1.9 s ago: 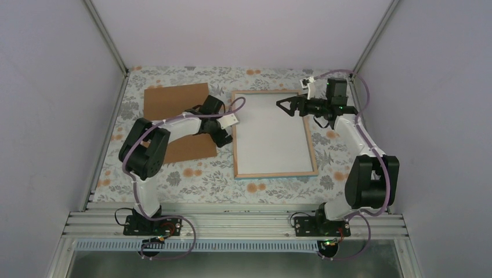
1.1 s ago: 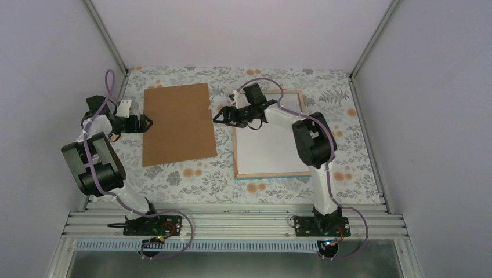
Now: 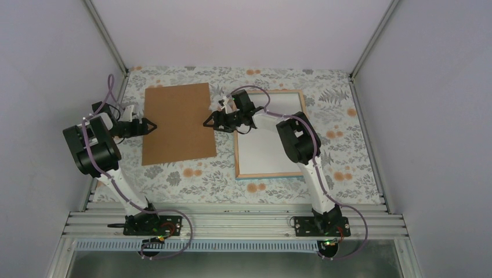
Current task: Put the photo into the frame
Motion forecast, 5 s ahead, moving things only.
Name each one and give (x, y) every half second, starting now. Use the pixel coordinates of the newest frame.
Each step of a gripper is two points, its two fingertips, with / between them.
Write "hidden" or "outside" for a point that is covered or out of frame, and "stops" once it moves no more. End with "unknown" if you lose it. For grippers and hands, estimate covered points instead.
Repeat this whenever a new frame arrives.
brown backing board: (179, 124) (179, 108) (185, 103) (183, 104) (186, 100) (191, 93) (198, 100) (206, 104) (208, 107) (210, 101) (217, 83)
robot's left gripper: (144, 129)/(157, 126) (147, 100)/(158, 102) (165, 98)/(172, 97) (158, 103)/(160, 103) (154, 101)/(155, 101) (158, 100)/(158, 99) (161, 103)/(161, 103) (168, 105)/(168, 105) (170, 107)/(170, 107) (142, 80)/(145, 76) (129, 78)/(142, 76)
robot's right gripper: (204, 126)/(214, 130) (204, 126)/(214, 130) (202, 128)/(212, 132) (202, 128)/(213, 131) (212, 113)/(222, 109) (247, 126)/(258, 101) (255, 130)/(260, 108) (244, 128)/(246, 114) (242, 122)/(242, 121) (246, 118)/(246, 117) (255, 101)/(255, 101)

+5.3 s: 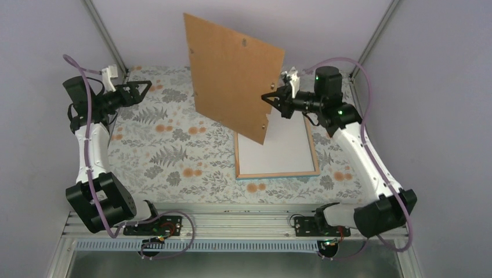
brown backing board: (232, 80) (238, 100) (240, 113) (238, 117) (233, 116) (234, 116) (244, 111) (266, 118) (274, 125) (275, 128) (271, 134)
robot's left gripper: (138, 85)/(150, 83) (176, 99)/(186, 105) (198, 113)/(200, 119) (199, 126)/(199, 126) (196, 118)/(196, 118) (198, 116)/(198, 116) (203, 115)/(204, 113) (206, 119)/(212, 117) (212, 125)/(218, 124) stops
robot's right gripper: (262, 96)/(263, 96) (268, 107)/(268, 107) (274, 119)/(273, 119) (276, 117)/(275, 117) (270, 111)/(270, 113) (268, 106)/(267, 109) (268, 102)/(268, 102) (291, 104)/(291, 104) (299, 112)/(299, 113) (297, 115)/(297, 115) (293, 119)/(294, 119)

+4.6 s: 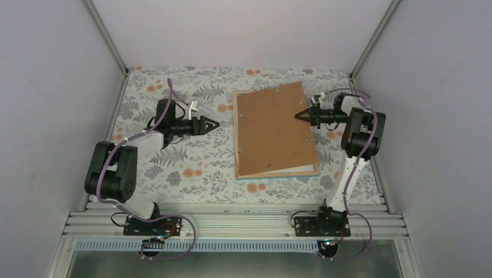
brown backing board: (274, 129) (270, 135) (264, 138) (258, 141) (255, 146) (251, 151) (247, 142) stops
wooden picture frame with white insert: (274, 134) (268, 137) (261, 142) (254, 146) (252, 150) (248, 153) (246, 143) stops
robot's left gripper: (212, 126)/(219, 125) (212, 127)/(219, 126) (205, 125)/(213, 124) (204, 127)/(212, 126) (203, 129)/(212, 127) (204, 136)/(212, 133) (206, 128)/(212, 125) (205, 127)/(211, 124) stops
robot's right gripper: (296, 116)/(296, 116) (291, 125)/(291, 126) (277, 134)/(277, 134) (278, 127)/(278, 127) (273, 135)/(273, 135) (272, 137)/(272, 138) (267, 128)/(267, 128) (261, 121)/(269, 129) (259, 121)/(274, 128) (259, 126)/(277, 130) (264, 122)/(283, 124)

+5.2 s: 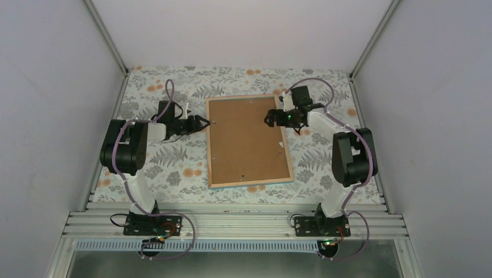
robot's left gripper: (202, 126)/(209, 123) (203, 127)/(210, 128) (206, 127)/(211, 128) (203, 125)/(208, 127) (207, 133)/(212, 136) (207, 136)/(211, 138) (208, 136)/(210, 137) (208, 135)/(210, 136) (208, 135)/(211, 137) (207, 122)/(210, 124) (208, 121)/(211, 123)
robot's right gripper: (265, 121)/(283, 122) (261, 132)/(272, 127) (261, 146)/(268, 142) (251, 143)/(256, 136) (226, 153)/(231, 144) (218, 163)/(222, 153) (214, 157)/(217, 149) (213, 155)/(215, 149) (214, 155)/(217, 148) (224, 115)/(227, 112) (222, 119)/(223, 119)

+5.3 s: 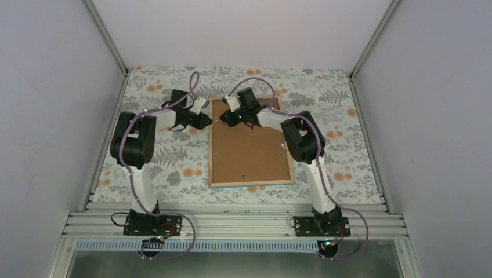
robot's left gripper: (209, 121)/(212, 122) (209, 121)/(212, 122) (209, 121)/(211, 122) (210, 121)/(211, 121) (205, 116)/(209, 118) (213, 110)/(217, 118) (207, 95)/(215, 103) (208, 100)/(217, 106) (210, 104)/(217, 109) stops
robot's right gripper: (220, 119)/(222, 118) (217, 121)/(218, 120) (214, 123)/(215, 122) (214, 122)/(215, 122) (212, 130)/(212, 130) (224, 134)/(225, 134) (217, 137)/(222, 137) (211, 130)/(218, 140) (204, 126)/(211, 138) (203, 125)/(212, 138) (206, 126)/(215, 139)

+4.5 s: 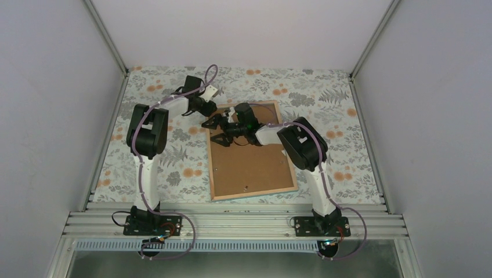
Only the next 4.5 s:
robot's left gripper: (209, 105)/(216, 110) (210, 106)/(216, 110) (210, 106)/(216, 110) (211, 107)/(216, 111) (205, 104)/(213, 109) (200, 92)/(213, 109) (235, 157)/(235, 176) (246, 164)/(244, 184) (256, 166)/(253, 186) (263, 172)/(257, 191)
robot's right gripper: (203, 125)/(212, 139) (207, 125)/(216, 138) (208, 124)/(218, 137) (204, 120)/(213, 133) (204, 125)/(212, 133) (240, 124)/(246, 119) (261, 156)/(264, 153) (266, 160)/(267, 159) stops

